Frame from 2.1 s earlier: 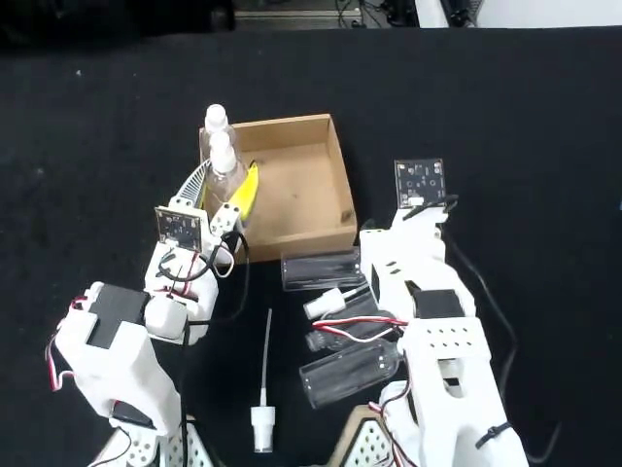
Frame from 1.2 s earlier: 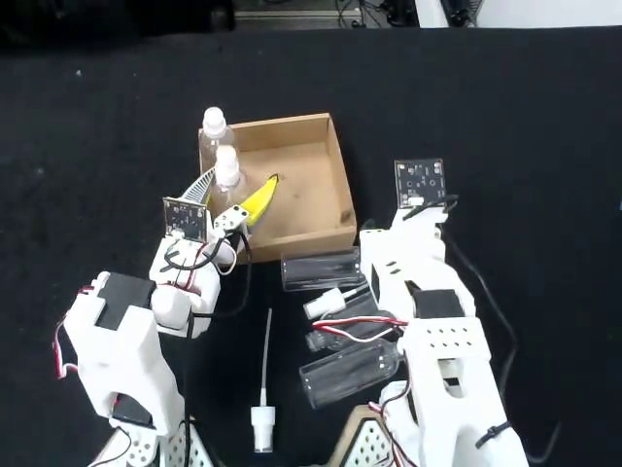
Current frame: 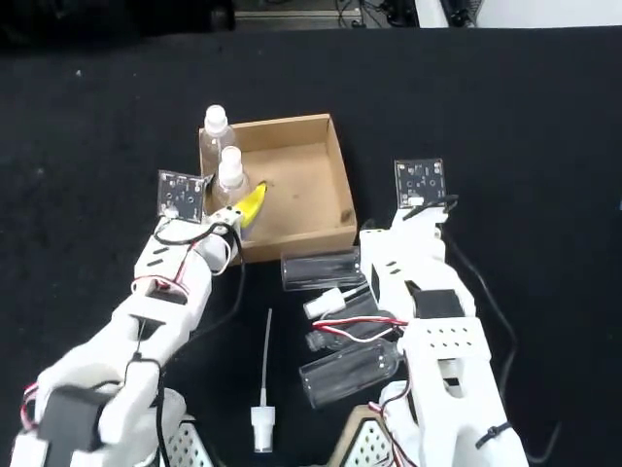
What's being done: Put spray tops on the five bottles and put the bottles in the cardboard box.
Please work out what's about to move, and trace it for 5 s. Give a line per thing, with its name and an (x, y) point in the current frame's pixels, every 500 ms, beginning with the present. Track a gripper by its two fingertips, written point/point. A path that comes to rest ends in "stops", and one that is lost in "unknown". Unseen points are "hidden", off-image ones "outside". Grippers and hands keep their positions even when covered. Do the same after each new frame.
left gripper: (215, 174)/(265, 182) (207, 195)/(260, 202) (193, 203)/(245, 209) (204, 214)/(240, 219) (227, 214)/(250, 220) (228, 210)/(251, 216) (231, 206)/(252, 212) (233, 206)/(254, 212) (211, 206)/(232, 211) (183, 206)/(204, 209) (125, 230)/(145, 229)
right gripper: (369, 222)/(387, 223) (369, 222)/(387, 223) (369, 222)/(387, 223) (369, 222)/(387, 223) (369, 222)/(387, 223) (369, 222)/(387, 223) (369, 222)/(387, 223) (369, 222)/(387, 223) (369, 222)/(387, 223) (369, 222)/(387, 223) (357, 209)/(375, 208)

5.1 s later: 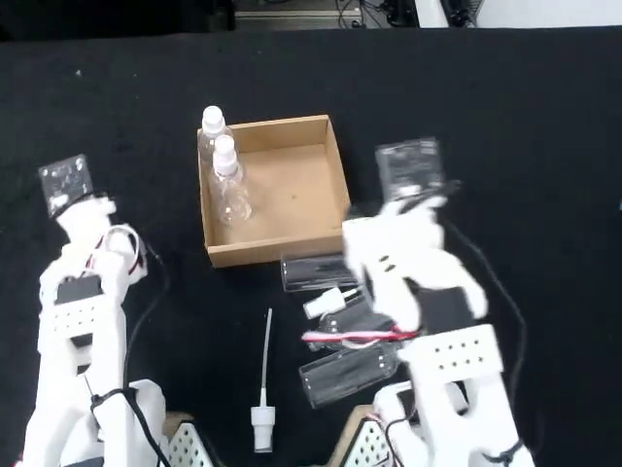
left gripper: (112, 236)/(131, 234) (98, 239)/(118, 235) stops
right gripper: (354, 206)/(372, 204) (269, 202)/(284, 197) (248, 206)/(262, 201) (244, 206)/(257, 201) (242, 201)/(254, 195) (239, 200)/(250, 194) (236, 197)/(248, 191) (253, 191)/(266, 185) (296, 184)/(313, 177) (350, 263)/(365, 239) (368, 321)/(364, 283)

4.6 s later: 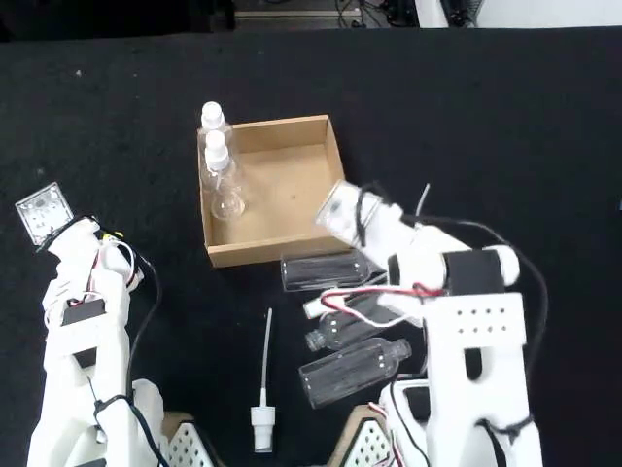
clear plastic bottle: (358, 320) (358, 320) (358, 327) (423, 317) (506, 303) (548, 304) (557, 302) (552, 293) (550, 274) (555, 254) (561, 234)
left gripper: (98, 237)/(118, 233) (98, 237)/(118, 233) (98, 237)/(118, 233) (98, 237)/(118, 233) (98, 237)/(118, 233) (98, 237)/(118, 233) (98, 237)/(118, 233) (99, 239)/(118, 235) (113, 253)/(133, 251) (174, 300)/(192, 307) (235, 347)/(252, 362)
right gripper: (362, 283)/(375, 255) (369, 331)/(362, 290) (366, 347)/(359, 305) (422, 331)/(432, 299) (493, 307)/(525, 289) (530, 304)/(570, 288) (538, 303)/(577, 285) (534, 294)/(573, 277) (531, 273)/(571, 258) (536, 253)/(577, 241) (541, 234)/(583, 224)

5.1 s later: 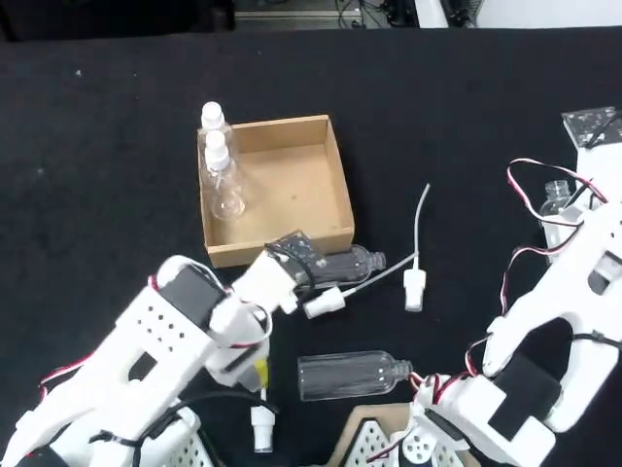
clear plastic bottle: (562, 230) (562, 230) (562, 230) (562, 230) (562, 230) (562, 230) (562, 230) (563, 230) (569, 229) (574, 229) (585, 231)
white spray top with tube: (264, 401) (264, 401) (249, 401) (209, 399) (193, 396) (196, 395) (206, 389) (213, 378) (212, 395) (210, 413) (212, 412)
left gripper: (247, 356)/(264, 374) (263, 355)/(284, 366) (243, 365)/(261, 376) (176, 343)/(194, 352) (95, 299)/(113, 303) (149, 329)/(159, 348) (190, 369)/(197, 389) (197, 355)/(207, 373) (202, 370)/(209, 389) (208, 385)/(211, 406) (203, 383)/(205, 404)
right gripper: (542, 231)/(584, 221) (542, 232)/(584, 222) (542, 232)/(584, 222) (542, 232)/(584, 222) (542, 232)/(584, 222) (542, 232)/(584, 222) (542, 232)/(584, 222) (543, 231)/(585, 222) (549, 231)/(591, 222) (555, 231)/(597, 222) (565, 232)/(606, 224)

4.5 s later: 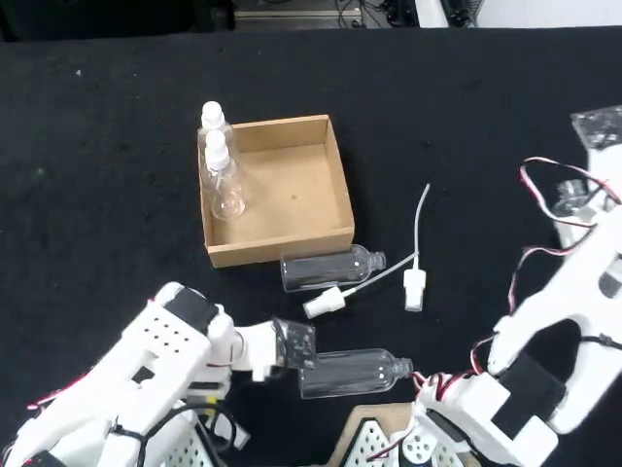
clear plastic bottle: (574, 229) (585, 231) (595, 234) (600, 234) (600, 234) (600, 234) (600, 234) (600, 234) (599, 235) (596, 237) (594, 239)
white spray top with tube: (210, 413) (212, 412) (213, 411) (223, 394) (237, 366) (252, 338) (258, 327) (258, 327) (258, 327) hidden hidden
left gripper: (208, 385)/(211, 406) (203, 383)/(205, 404) (197, 381)/(200, 402) (197, 367)/(201, 386) (199, 345)/(208, 362) (201, 323)/(215, 338) (220, 314)/(235, 333) (249, 314)/(264, 342) (267, 314)/(281, 349) stops
right gripper: (555, 231)/(597, 222) (565, 232)/(606, 224) (576, 234)/(616, 227) (580, 234)/(620, 228) (580, 234)/(620, 228) (580, 234)/(620, 228) (580, 234)/(620, 228) (580, 234)/(620, 228) (580, 235)/(619, 228) (577, 237)/(617, 230) (574, 239)/(614, 233)

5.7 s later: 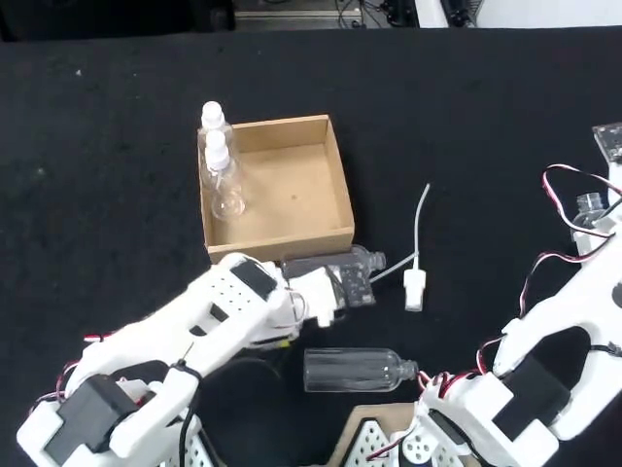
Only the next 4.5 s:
clear plastic bottle: (594, 239) (578, 228) (521, 215) (388, 199) (278, 188) (276, 193) (273, 198) (287, 197) (312, 192) (337, 187)
white spray top with tube: hidden hidden hidden hidden (128, 90) (163, 85) (197, 80) (239, 92) (286, 114) (333, 137)
left gripper: (277, 319)/(286, 344) (258, 309)/(266, 332) (228, 277)/(242, 295) (159, 172)/(188, 176) (106, 77)/(146, 70) (138, 71)/(175, 62) (170, 64)/(204, 55) (163, 76)/(203, 66) (131, 101)/(182, 87) (99, 125)/(160, 109)
right gripper: (574, 239)/(614, 233) (559, 229)/(600, 222) (500, 207)/(543, 204) (365, 195)/(407, 186) (254, 192)/(294, 174) (250, 196)/(290, 177) (246, 200)/(286, 181) (260, 195)/(301, 178) (285, 183)/(328, 172) (310, 172)/(356, 165)

